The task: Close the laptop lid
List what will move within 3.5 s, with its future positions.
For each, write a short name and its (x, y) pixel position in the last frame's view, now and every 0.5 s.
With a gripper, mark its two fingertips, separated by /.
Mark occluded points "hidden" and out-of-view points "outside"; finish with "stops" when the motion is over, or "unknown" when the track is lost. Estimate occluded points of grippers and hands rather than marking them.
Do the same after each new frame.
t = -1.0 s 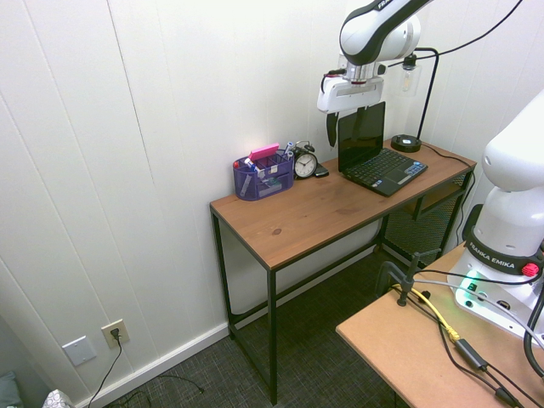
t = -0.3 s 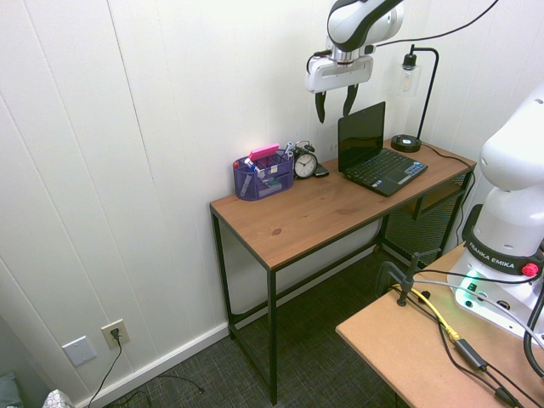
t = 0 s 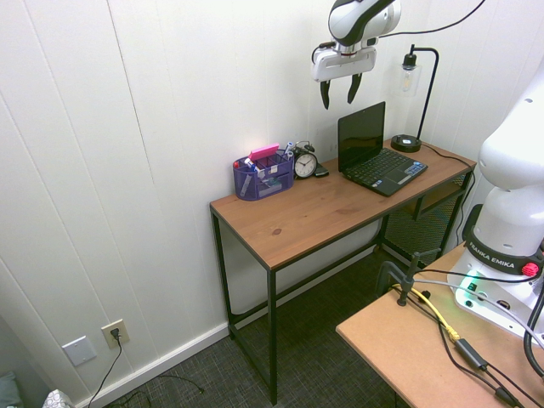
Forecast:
black laptop: (378, 153) (378, 153) (378, 153) (378, 153) (379, 154) (381, 159) (383, 164) (385, 167)
robot gripper: (326, 109)/(349, 104) (333, 108)/(352, 104) (339, 111)/(353, 108) (346, 115)/(353, 113) (355, 121)/(357, 120) (368, 131)/(370, 130) (381, 140)/(384, 140) (390, 147)/(393, 147)

